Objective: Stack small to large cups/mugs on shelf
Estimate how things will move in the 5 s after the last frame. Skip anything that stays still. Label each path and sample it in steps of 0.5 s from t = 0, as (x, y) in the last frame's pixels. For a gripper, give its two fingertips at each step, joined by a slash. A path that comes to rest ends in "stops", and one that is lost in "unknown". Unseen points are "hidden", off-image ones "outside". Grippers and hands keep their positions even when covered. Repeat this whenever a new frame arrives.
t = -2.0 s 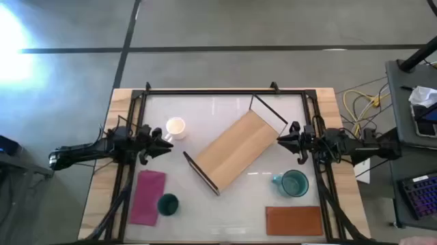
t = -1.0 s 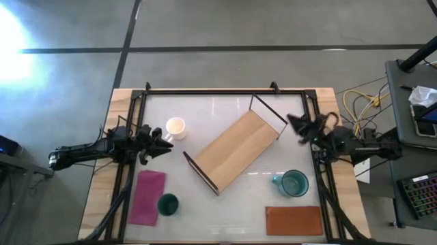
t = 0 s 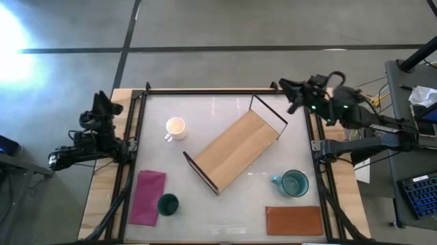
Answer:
white mug: (175, 129) (175, 129) (175, 129) (175, 129) (175, 129) (175, 129) (177, 124) (179, 120) (185, 120) (200, 128) (209, 144)
robot's left gripper: (106, 91)/(103, 92) (130, 88)/(131, 88) (145, 110)/(150, 111) (167, 104)/(170, 106) (163, 114)/(167, 116) (166, 118)/(169, 120) (170, 121)/(174, 123) (176, 124)/(176, 124) (193, 105)/(193, 105) (206, 119)/(206, 119) (215, 136)/(215, 136)
robot's right gripper: (278, 82)/(279, 80) (253, 76)/(255, 75) (249, 77)/(254, 76) (249, 82)/(256, 80) (254, 82)/(261, 80) (255, 82)/(262, 80) (255, 82)/(263, 80) (257, 86)/(265, 84) (259, 96)/(267, 95) (254, 99)/(262, 97) (253, 104)/(260, 101)

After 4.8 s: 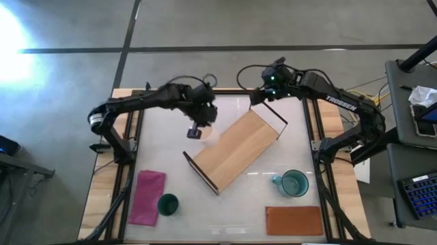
white mug: (208, 135) (211, 156) (211, 158) (210, 161) (211, 162) stops
robot's left gripper: (212, 126)/(212, 126) (217, 147)/(217, 147) (220, 147)/(220, 147) (217, 153)/(217, 153) (222, 156)/(222, 156) (220, 156)/(220, 156) (221, 157)/(221, 157) (222, 155)/(220, 158) (224, 151)/(222, 154) (222, 145)/(221, 148) (230, 141)/(230, 144)
robot's right gripper: (250, 97)/(258, 95) (251, 110)/(258, 107) (250, 113)/(257, 110) (249, 113)/(257, 111) (249, 113)/(257, 111) (249, 115)/(256, 112) (249, 114)/(257, 112) (250, 112)/(257, 110) (250, 112)/(258, 110) (275, 122)/(283, 119) (297, 161)/(303, 154)

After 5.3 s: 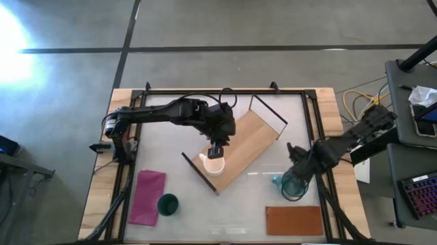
large teal mug: (292, 183) (292, 183) (292, 185) (266, 164) (239, 146) (232, 144) stops
robot's left gripper: (230, 140)/(229, 143) (229, 138)/(229, 142) (225, 132)/(225, 136) (215, 130)/(215, 133) (197, 128)/(197, 131) (184, 131)/(185, 134) (176, 134)/(177, 137) (173, 136)/(174, 138) (173, 133)/(174, 136) (157, 148)/(158, 151) (155, 174)/(155, 177)
robot's right gripper: (302, 173)/(308, 165) (295, 175)/(301, 168) (297, 180)/(297, 179) (276, 158)/(276, 158) (249, 137)/(249, 137) (240, 140)/(240, 139) (240, 136)/(242, 134) (238, 142)/(243, 139) (241, 140)/(247, 135) (248, 123)/(254, 118) (247, 120)/(253, 114)

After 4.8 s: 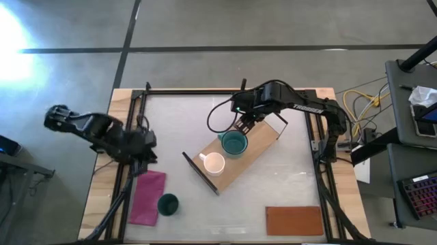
dark green cup: (168, 205) (168, 205) (168, 205) (168, 202) (166, 189) (173, 150) (202, 99) (238, 107) (251, 123) (254, 125) (256, 127)
robot's left gripper: (158, 159)/(158, 162) (157, 186)/(157, 190) (163, 197)/(164, 200) (167, 196)/(167, 200) (168, 195)/(169, 196) (159, 141)/(159, 141) (196, 89)/(196, 89) (236, 96)/(236, 96) (250, 113)/(250, 113) (252, 115)/(252, 115) (254, 117)/(254, 117)
robot's right gripper: (247, 121)/(253, 115) (248, 122)/(254, 116) (250, 124)/(255, 117) (254, 118)/(258, 111) (263, 113)/(268, 105) (287, 121)/(294, 116) (284, 109)/(292, 107) (280, 93)/(288, 92) (283, 105)/(291, 104) (280, 131)/(280, 131) (267, 134)/(267, 134)

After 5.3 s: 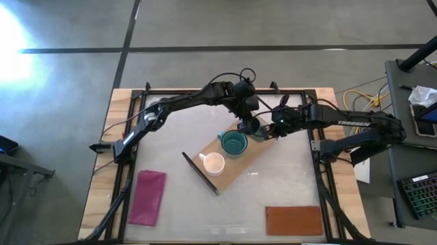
dark green cup: (256, 129) (257, 130) (257, 130) (261, 130) (265, 131) (264, 130) (262, 130) (259, 128) (254, 125) stops
robot's left gripper: (255, 120)/(255, 120) (253, 121)/(254, 124) (258, 117)/(258, 120) (259, 119)/(259, 121) (263, 116)/(263, 119) (256, 119)/(256, 122) (250, 116)/(251, 119) (249, 117)/(250, 120) (245, 113)/(246, 116) (242, 109)/(243, 112) (241, 111)/(242, 113)
robot's right gripper: (267, 133)/(267, 133) (264, 135)/(264, 135) (264, 135)/(264, 135) (266, 130)/(266, 130) (277, 128)/(277, 128) (282, 136)/(282, 136) (274, 137)/(274, 137) (266, 136)/(266, 136) (261, 132)/(261, 132) (259, 130)/(259, 130) (260, 137)/(260, 137)

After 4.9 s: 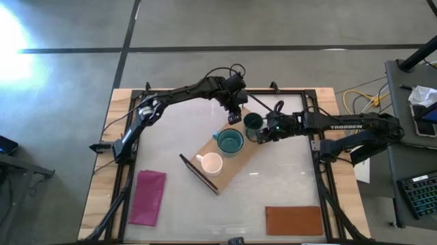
robot's left gripper: (241, 111)/(242, 113) (241, 110)/(241, 113) (241, 109)/(241, 112) (241, 109)/(242, 112) (242, 109)/(243, 111) (242, 108)/(242, 111) (242, 109)/(242, 111) (240, 110)/(240, 113) (237, 95)/(238, 98) (202, 113)/(201, 117) (171, 131)/(170, 135)
robot's right gripper: (258, 136)/(258, 136) (262, 134)/(262, 134) (256, 135)/(256, 135) (253, 136)/(253, 136) (258, 132)/(258, 132) (256, 131)/(256, 131) (257, 131)/(257, 131) (255, 131)/(255, 131) (258, 135)/(258, 135) (292, 141)/(292, 141) (302, 141)/(302, 141)

